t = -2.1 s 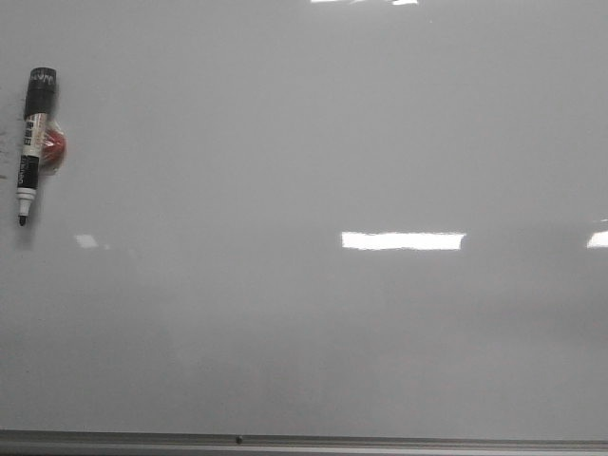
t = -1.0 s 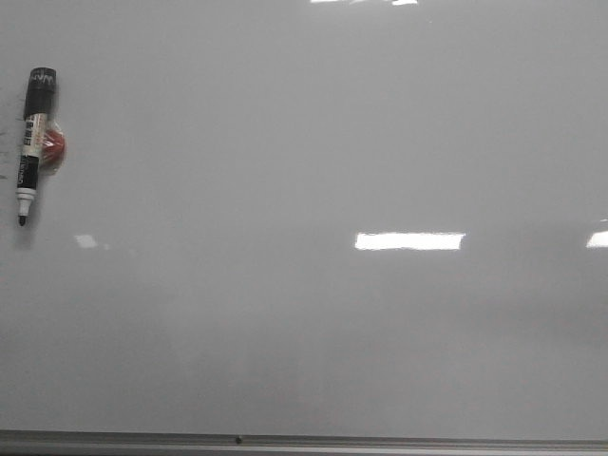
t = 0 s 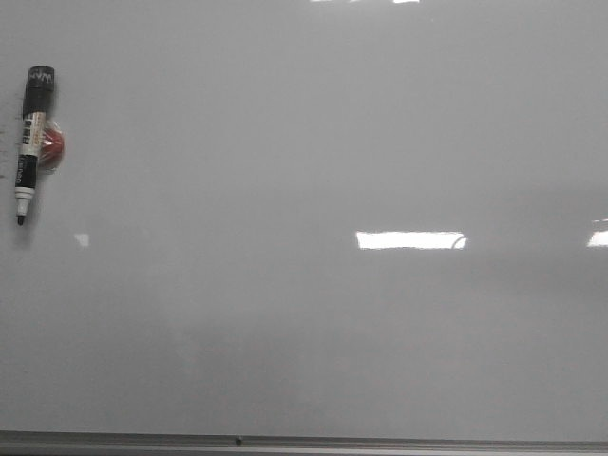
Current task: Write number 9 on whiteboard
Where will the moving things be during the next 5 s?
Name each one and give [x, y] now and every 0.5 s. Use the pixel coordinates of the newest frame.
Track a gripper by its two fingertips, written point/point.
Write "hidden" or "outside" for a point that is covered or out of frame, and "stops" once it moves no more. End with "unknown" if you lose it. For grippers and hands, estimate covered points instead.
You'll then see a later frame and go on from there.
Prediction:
black whiteboard marker with red magnet: [36, 141] [36, 141] [36, 141] [36, 141] [36, 141] [40, 128] [50, 97] [150, 81] [171, 54] [172, 53] [236, 69]
robot's left gripper: outside outside outside outside/[8, 178] [25, 201]/[73, 204] [49, 199]/[62, 200] [49, 164]/[62, 163] [170, 170]/[172, 167] [179, 151]/[178, 147] [185, 143]/[183, 139] [202, 125]/[208, 110]
robot's right gripper: outside outside outside outside outside outside outside outside outside outside/[199, 42] [161, 9]/[190, 46]

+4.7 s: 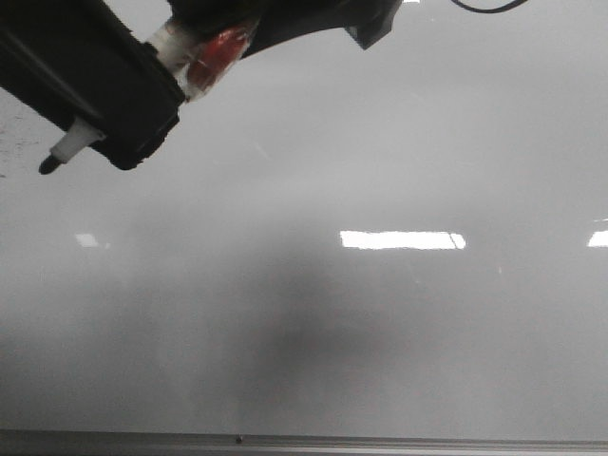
black whiteboard marker with red magnet: [173, 52] [277, 78] [365, 53] [381, 61] [386, 59] [390, 92] [366, 177] [310, 91] [289, 54] [263, 73] [105, 96]
robot's left gripper: [187, 140]/[186, 136] [162, 103]/[171, 90] [40, 124]/[40, 124] [48, 106]/[48, 106] [51, 102]/[51, 102] [51, 101]/[51, 101] [39, 118]/[39, 116] [272, 106]/[293, 94] [296, 105]/[301, 103] [263, 134]/[269, 134] [13, 170]/[25, 170]
robot's right gripper: outside/[174, 31] [265, 22]/[285, 50] [374, 34]/[395, 39] [367, 45]/[389, 49] [361, 88]/[382, 91] [380, 109]/[401, 112] [353, 158]/[374, 161] outside/[310, 26] outside/[291, 13] outside outside

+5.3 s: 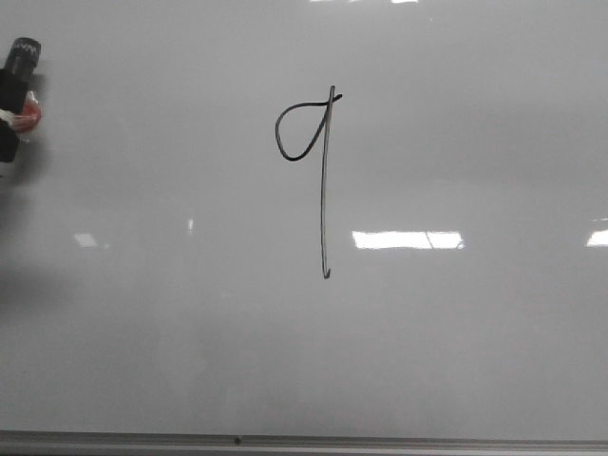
black whiteboard marker with red magnet: [14, 109] [26, 136] stops
robot's left gripper: [7, 160]/[19, 159] [30, 192]/[52, 190] [5, 173]/[58, 169] outside outside outside outside stops

